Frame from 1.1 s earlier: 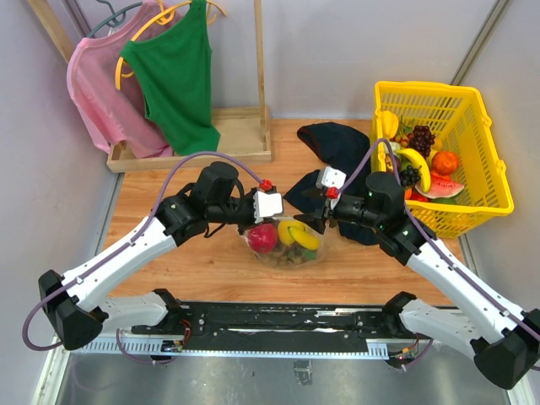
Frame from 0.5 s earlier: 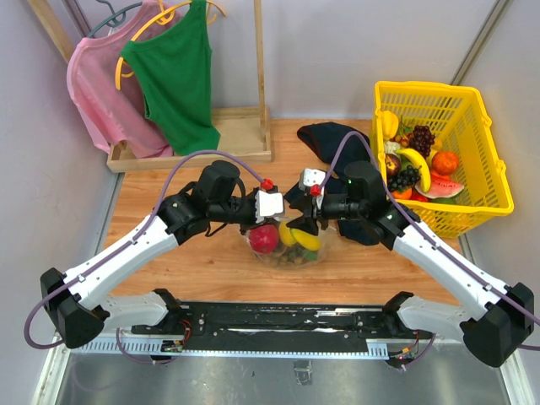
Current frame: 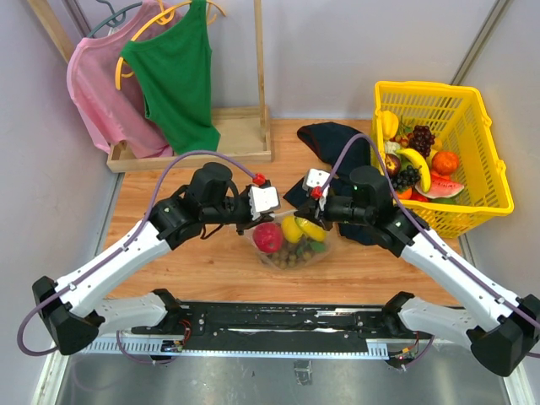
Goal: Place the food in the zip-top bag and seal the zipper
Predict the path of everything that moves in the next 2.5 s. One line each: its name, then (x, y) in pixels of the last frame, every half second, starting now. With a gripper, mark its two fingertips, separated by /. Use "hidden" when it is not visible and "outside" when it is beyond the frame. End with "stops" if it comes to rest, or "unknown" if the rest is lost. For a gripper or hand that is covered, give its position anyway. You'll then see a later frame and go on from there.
clear zip-top bag of fruit: (289, 240) (293, 234) (290, 234) (285, 227) (277, 222) (269, 217)
robot's left gripper: (273, 217)/(274, 219) (258, 219)/(259, 222) (248, 221)/(250, 223) (240, 211)/(241, 211) (227, 222)/(228, 222) (205, 216)/(217, 213)
robot's right gripper: (295, 212)/(295, 211) (307, 206)/(307, 205) (303, 204)/(303, 204) (283, 194)/(293, 186) (286, 188)/(311, 175) (345, 176)/(380, 170)

